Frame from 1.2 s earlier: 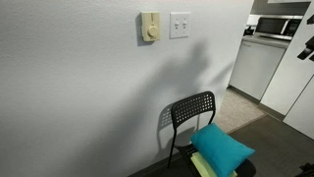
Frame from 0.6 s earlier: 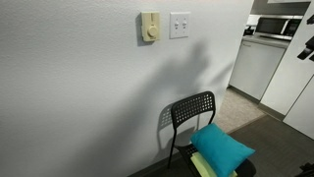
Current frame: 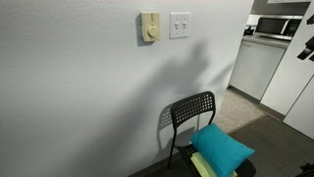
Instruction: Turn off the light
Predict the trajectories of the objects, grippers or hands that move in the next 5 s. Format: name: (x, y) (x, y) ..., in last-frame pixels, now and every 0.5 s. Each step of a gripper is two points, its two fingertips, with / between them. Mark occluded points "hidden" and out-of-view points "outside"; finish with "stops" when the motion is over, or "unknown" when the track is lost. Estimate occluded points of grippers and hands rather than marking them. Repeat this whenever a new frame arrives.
gripper: (312, 60)/(302, 59) (311, 60)/(301, 59) (294, 57)/(289, 60) (271, 56)/(272, 65) (265, 54)/(267, 65) (254, 40)/(262, 54) (229, 33)/(241, 47) (207, 27)/(220, 40) (200, 22)/(214, 35) (201, 20)/(214, 33) (196, 21)/(209, 34)

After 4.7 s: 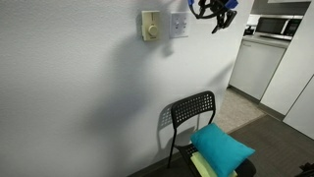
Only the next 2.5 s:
gripper: (200, 19)/(213, 32) (193, 22)/(206, 35) (188, 19)/(200, 33) (186, 22)/(197, 35) (186, 24)/(196, 37) (186, 27)/(196, 40)

